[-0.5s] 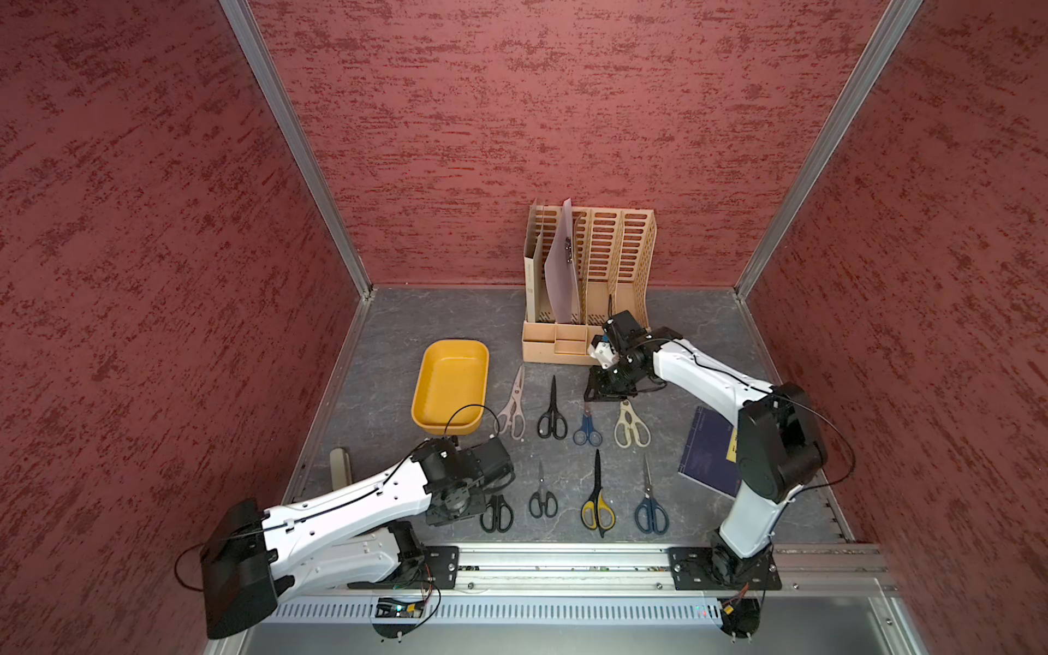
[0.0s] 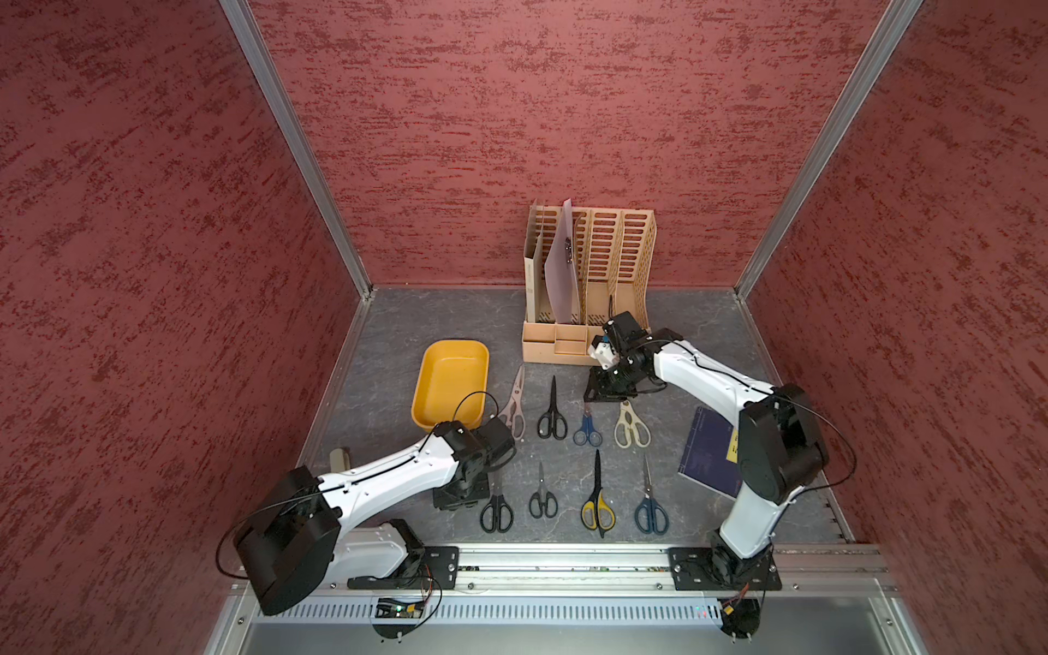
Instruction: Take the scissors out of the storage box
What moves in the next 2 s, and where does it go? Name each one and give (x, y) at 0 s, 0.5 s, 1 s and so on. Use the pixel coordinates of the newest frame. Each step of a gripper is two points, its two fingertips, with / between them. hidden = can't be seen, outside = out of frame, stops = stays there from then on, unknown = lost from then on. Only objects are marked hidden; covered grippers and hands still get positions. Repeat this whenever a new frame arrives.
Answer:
robot's left gripper: (457, 502)/(463, 501) (455, 505)/(464, 503) (450, 493)/(471, 490) (417, 393)/(440, 382) (405, 376)/(439, 368)
robot's right gripper: (585, 400)/(594, 400) (588, 401)/(597, 401) (598, 390)/(613, 389) (648, 364)/(670, 362) (669, 362)/(699, 363)

